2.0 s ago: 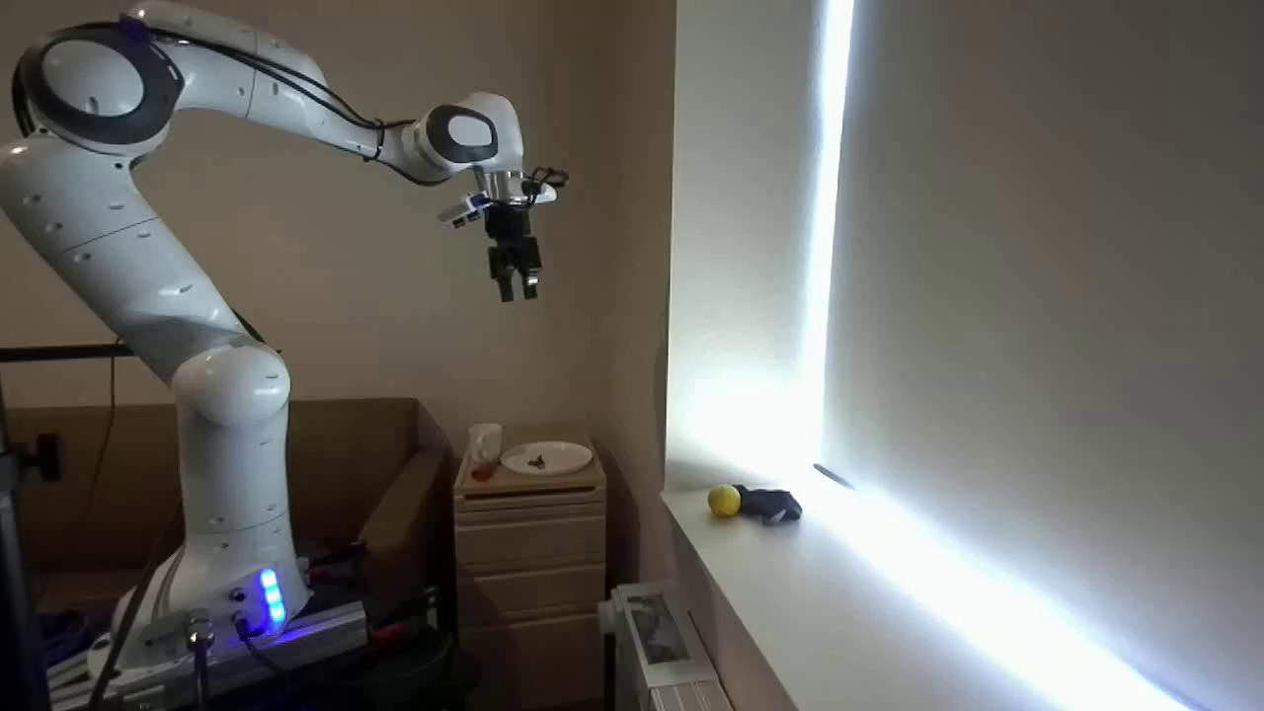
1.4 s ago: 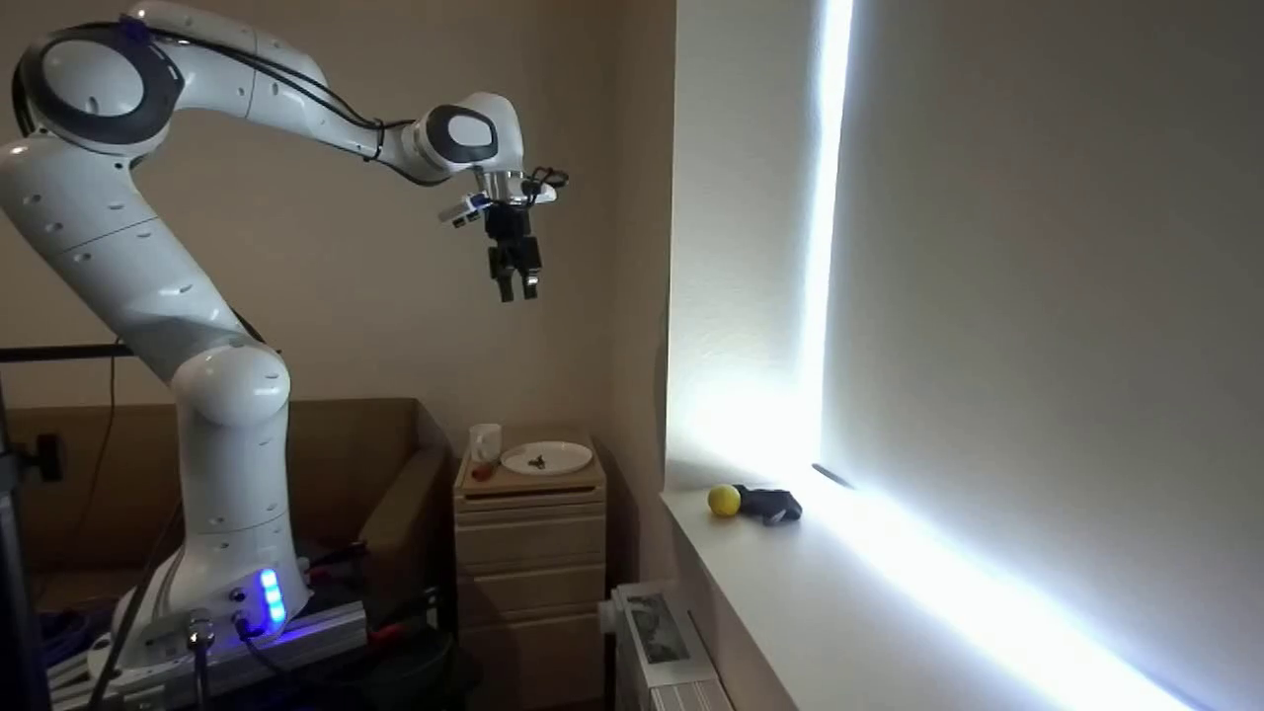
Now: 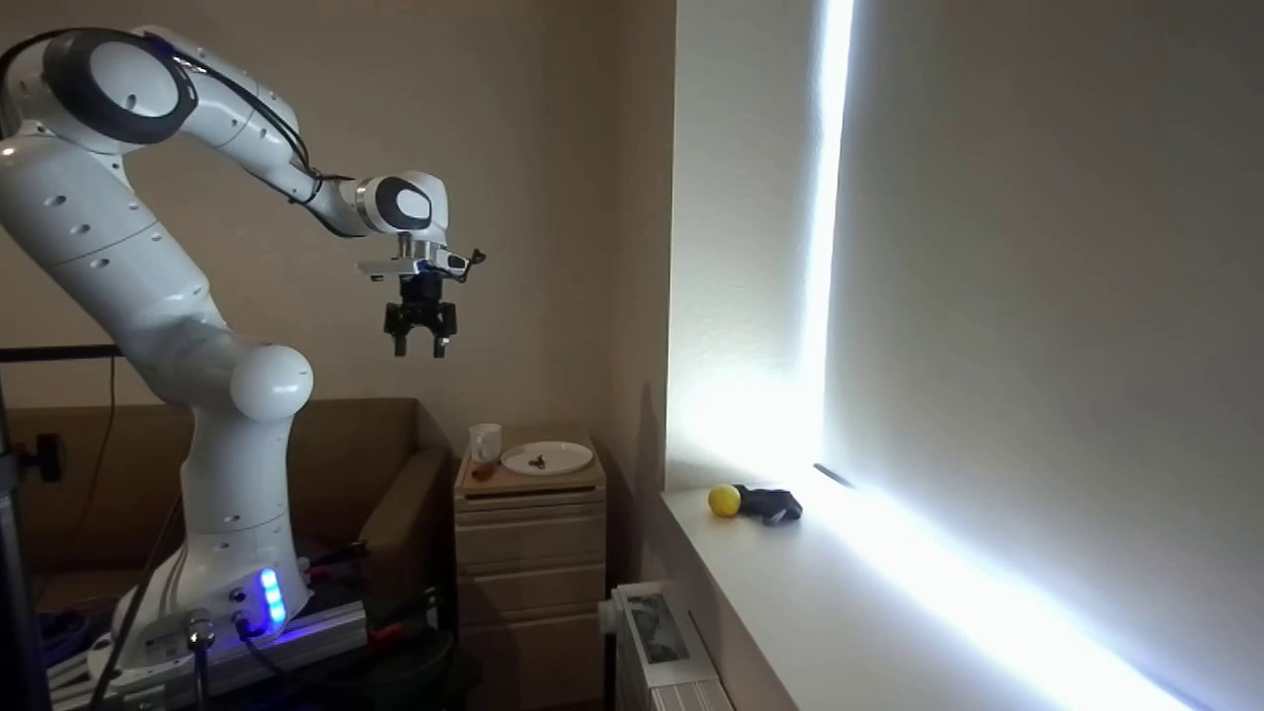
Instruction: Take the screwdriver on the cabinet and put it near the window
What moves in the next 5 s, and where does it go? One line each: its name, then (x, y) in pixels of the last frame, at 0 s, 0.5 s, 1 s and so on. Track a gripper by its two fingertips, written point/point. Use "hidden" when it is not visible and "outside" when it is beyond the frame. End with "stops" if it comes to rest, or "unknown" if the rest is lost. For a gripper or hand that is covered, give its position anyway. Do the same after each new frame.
gripper: (440, 357)/(404, 357) (439, 390)/(405, 388) (442, 405)/(409, 404) (453, 417)/(419, 418) (464, 429)/(431, 432) (470, 438)/(438, 440) (488, 457)/(459, 456) (487, 456)/(458, 456) (489, 464)/(460, 464) (496, 473)/(468, 474) (487, 474)/(472, 474)

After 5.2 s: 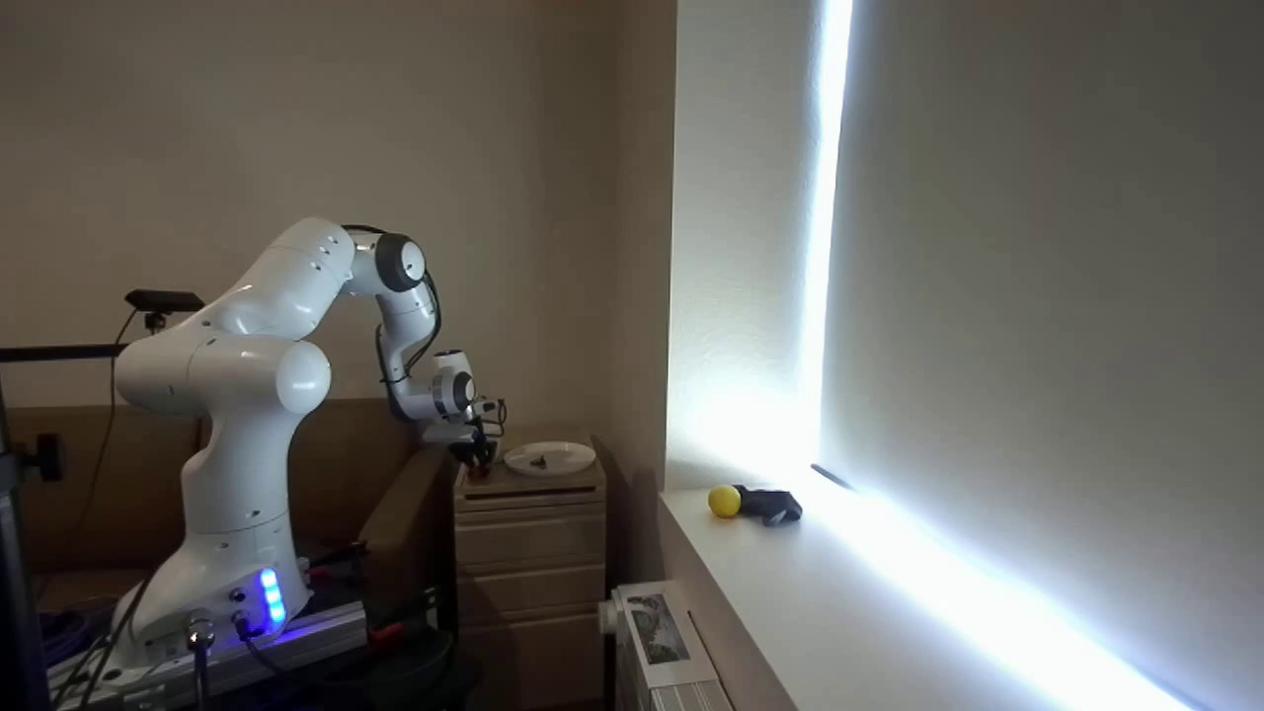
red-handled screwdriver: (486, 470) (481, 470) (476, 476) (490, 476) (498, 492) (525, 522) (573, 528) (638, 514) (694, 502) (712, 530) (750, 531)
gripper: (485, 475)/(475, 475) (483, 479)/(472, 478) (475, 485)/(463, 484) (488, 483)/(477, 481) (499, 499)/(491, 493) (501, 544)/(500, 534) (523, 532)/(525, 519) (591, 512)/(594, 501) (666, 503)/(672, 493) (680, 530)/(687, 520) (722, 533)/(732, 525)

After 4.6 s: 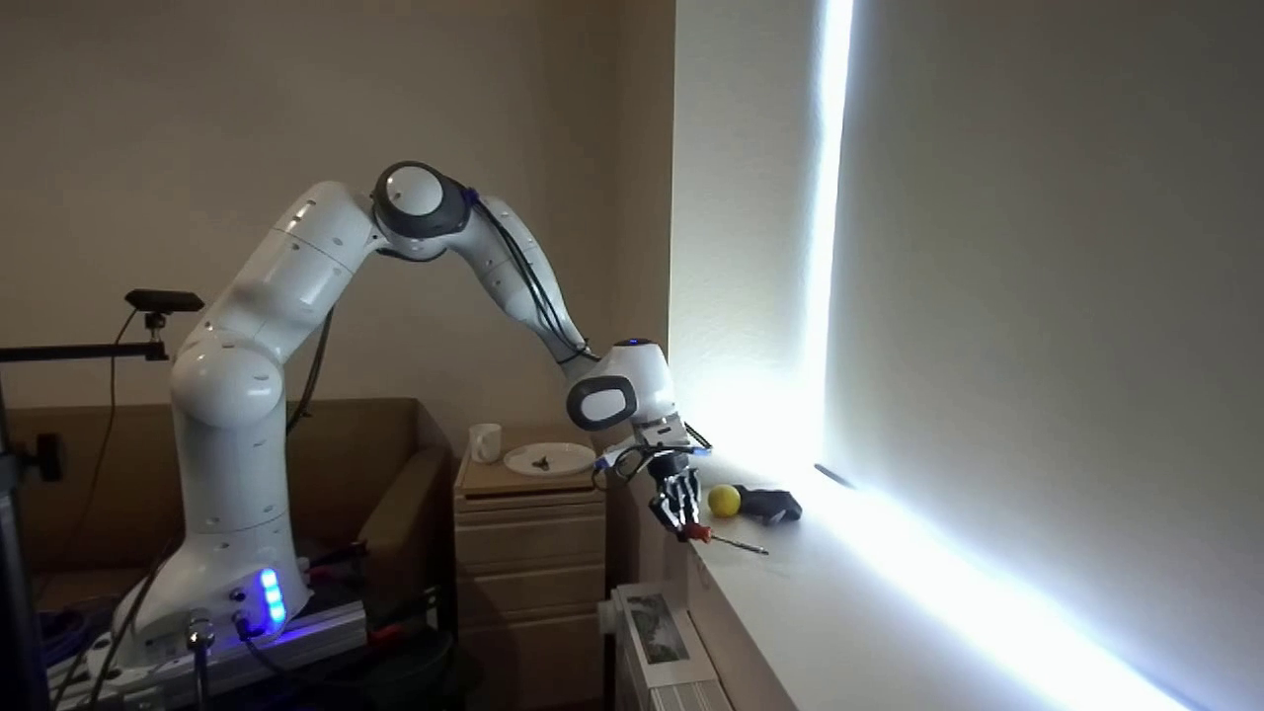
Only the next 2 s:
red-handled screwdriver: (717, 537) (758, 530) (759, 539) (757, 550) (756, 549)
gripper: (686, 538)/(693, 529) (730, 528)/(740, 520) (728, 542)/(739, 535) (733, 547)/(744, 540) (715, 548)/(744, 534)

